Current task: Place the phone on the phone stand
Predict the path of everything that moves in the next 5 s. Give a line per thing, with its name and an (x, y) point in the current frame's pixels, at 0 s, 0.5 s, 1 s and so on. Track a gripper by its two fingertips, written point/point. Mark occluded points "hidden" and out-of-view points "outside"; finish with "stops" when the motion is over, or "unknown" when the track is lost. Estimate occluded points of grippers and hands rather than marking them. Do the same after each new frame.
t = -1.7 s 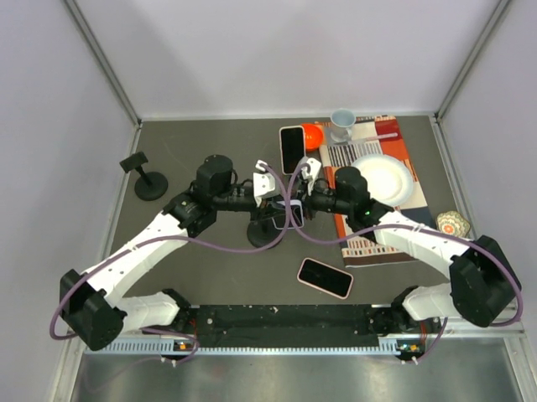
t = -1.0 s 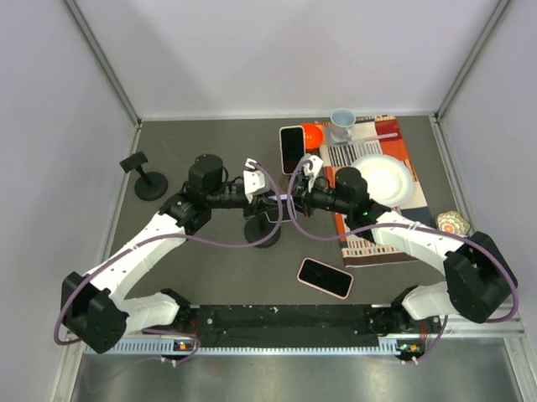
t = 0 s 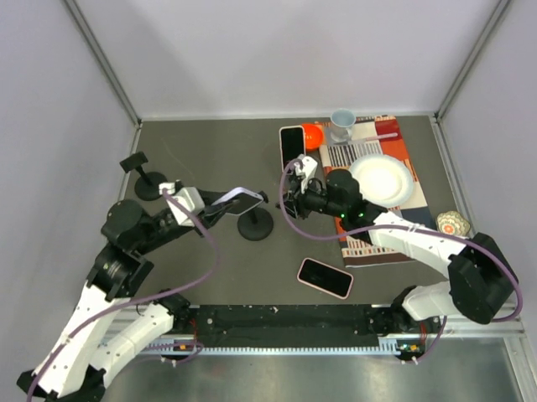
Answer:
phone in lavender case: (237, 202) (231, 206) (225, 210) (239, 220) (262, 223) (282, 214) (283, 211) (281, 211) (279, 207) (276, 201) (275, 204)
robot's left gripper: (238, 194)/(239, 197) (223, 199)/(225, 201) (224, 202)/(225, 204) (229, 206)/(231, 208) (263, 218)/(264, 220) (285, 204)/(285, 206) (285, 203)/(285, 206) (284, 203)/(284, 205) (283, 200)/(283, 202) (280, 193)/(281, 196) (279, 196)/(280, 199)
robot's right gripper: (275, 204)/(279, 199) (266, 208)/(275, 196) (267, 203)/(277, 191) (268, 195)/(268, 195) (269, 198)/(269, 198) (269, 201)/(269, 201) (271, 200)/(271, 200) (272, 200)/(272, 199) (272, 197)/(272, 197) (271, 191)/(271, 191) (269, 198)/(269, 198)

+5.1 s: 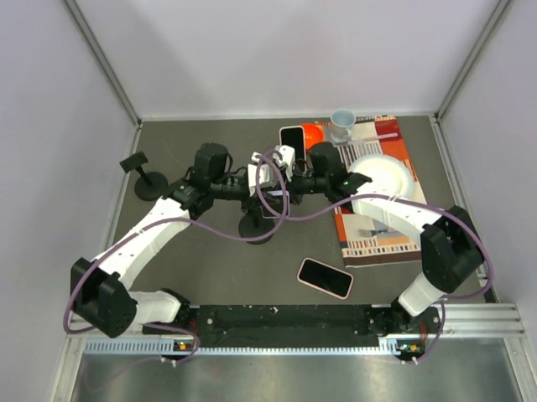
phone in lavender case: (275, 204) (270, 208) hidden hidden hidden hidden hidden hidden (255, 237) (254, 236) (251, 230)
black phone stand with side clamps: (258, 220) (255, 220) (255, 214) (254, 209) (251, 208) (235, 216) (219, 225) (240, 236) (255, 244) (255, 243) (252, 238)
robot's left gripper: (278, 196)/(279, 198) (271, 199)/(272, 201) (258, 189)/(259, 191) (255, 185)/(257, 186) (259, 182)/(261, 183) (214, 183)/(217, 184) (233, 196)/(235, 197) (254, 223)/(256, 225) (259, 230)/(260, 233) (257, 228)/(258, 231) (254, 221)/(256, 224)
robot's right gripper: (269, 197)/(269, 197) (271, 197)/(271, 197) (272, 191)/(272, 191) (270, 188)/(271, 188) (274, 185)/(274, 185) (291, 197)/(298, 194) (290, 215)/(303, 206) (281, 239)/(287, 216) (265, 240)/(265, 218) (260, 237)/(260, 231) (263, 230)/(266, 225)

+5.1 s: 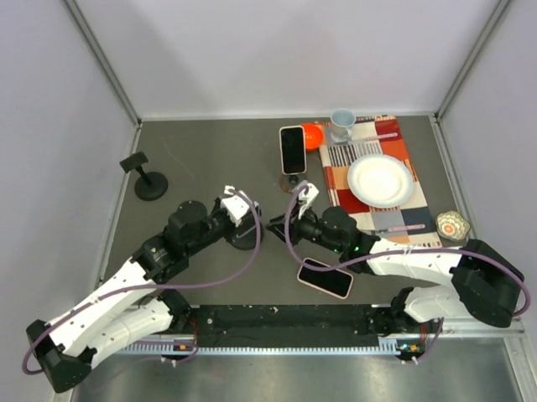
phone in lavender case: (245, 222) (250, 230) (255, 237) (257, 241) (256, 240) (253, 235) (246, 228) (244, 224) (244, 222) (255, 182) (256, 163)
black phone stand with side clamps: (245, 230) (250, 239) (255, 247) (257, 251) (259, 250) (255, 246) (245, 239) (242, 237) (243, 235) (255, 200) (258, 180)
robot's left gripper: (249, 211)/(250, 213) (243, 209)/(245, 211) (258, 232)/(259, 235) (259, 232)/(260, 235) (256, 228)/(257, 230) (247, 218)/(249, 220) (245, 218)/(247, 221) (243, 214)/(244, 215) (243, 213)/(244, 215) (258, 168)/(259, 170) (255, 143)/(255, 145)
robot's right gripper: (266, 225)/(269, 222) (272, 225)/(279, 217) (264, 250)/(266, 223) (259, 248)/(258, 236) (257, 240)/(258, 233) (272, 232)/(272, 231) (273, 233)/(277, 225) (270, 241)/(274, 230) (286, 228)/(292, 215) (300, 221)/(308, 206) (302, 219)/(312, 205)

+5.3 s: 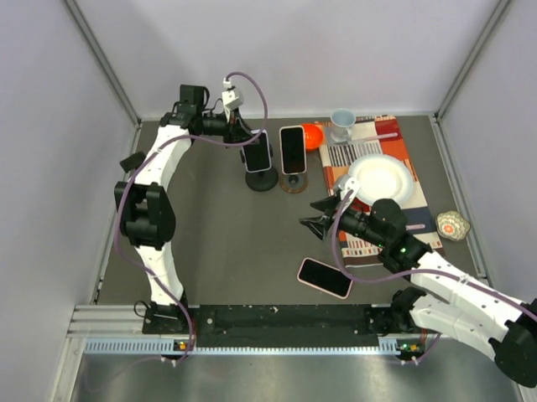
black phone stand with round base: (145, 177) (145, 177) (145, 177) hidden (145, 177) (145, 177) (145, 177) (145, 177) (167, 192) (221, 211) (245, 221)
robot's left gripper: (259, 138)/(259, 140) (262, 141)/(263, 146) (251, 118)/(261, 141) (172, 135)/(204, 136) (119, 177)/(136, 167) (120, 172)/(131, 167) (119, 169)/(127, 166) (122, 169)/(122, 169) (136, 183)/(136, 183) (194, 199)/(194, 199) (219, 210)/(219, 210)

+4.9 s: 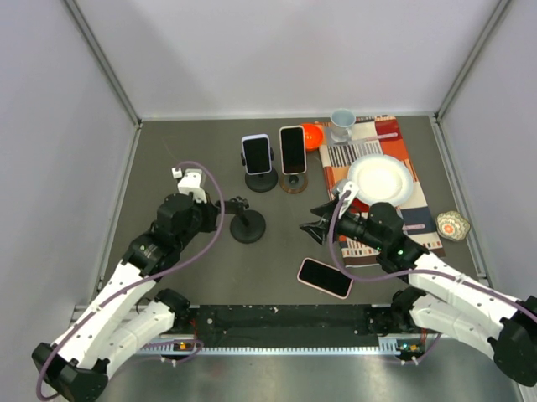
black phone stand with round base: (244, 220) (250, 227) (249, 227) (250, 229) stops
phone in pink case: (325, 278) (325, 278) (325, 278) (325, 278) (325, 278) (325, 278) (325, 278) (325, 279) (324, 280) (322, 261) (340, 220)
robot's left gripper: (218, 209)/(218, 209) (218, 208)/(234, 210) (219, 209)/(221, 209) (225, 210)/(226, 210) (224, 222)/(232, 221) (193, 215)/(215, 212) (179, 215)/(202, 210) (179, 215)/(203, 210) (181, 215)/(205, 210) (179, 211)/(202, 205) (223, 191)/(238, 199)
robot's right gripper: (300, 224)/(311, 210) (299, 230)/(308, 217) (277, 244)/(286, 233) (252, 229)/(260, 223) (255, 226)/(270, 216) (299, 259)/(319, 238) (312, 281)/(326, 256) (310, 290)/(322, 264) (313, 283)/(319, 268) (309, 261)/(321, 245) (332, 213)/(352, 205)

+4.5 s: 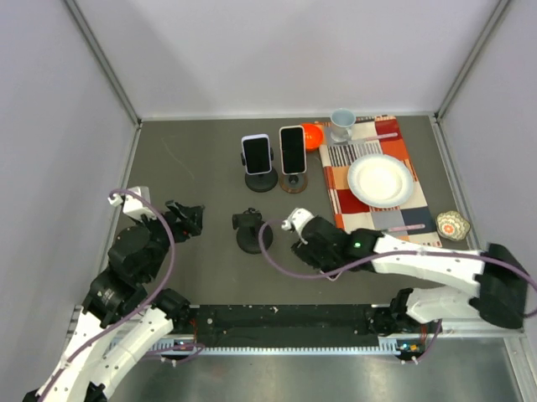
phone in pink case: (322, 260) (341, 217) (334, 223) (338, 222) (332, 223) (303, 232) (288, 245) (288, 254) (288, 262) stops
robot's left gripper: (179, 210)/(202, 205) (233, 190)/(246, 198) (317, 233)/(331, 254) (311, 225)/(327, 241) (323, 234)/(324, 235) (288, 233)/(290, 234) (276, 263)/(277, 265) (277, 275)/(278, 277) (279, 277)/(279, 279) (279, 278)/(279, 281) (249, 223)/(266, 241)
robot's right gripper: (309, 258)/(322, 241) (332, 212)/(352, 205) (327, 215)/(343, 211) (331, 215)/(345, 212) (328, 215)/(341, 212) (318, 233)/(336, 212) (297, 266)/(301, 236) (299, 278)/(293, 250) (292, 267)/(290, 259) (290, 262)/(290, 261) (301, 248)/(301, 247)

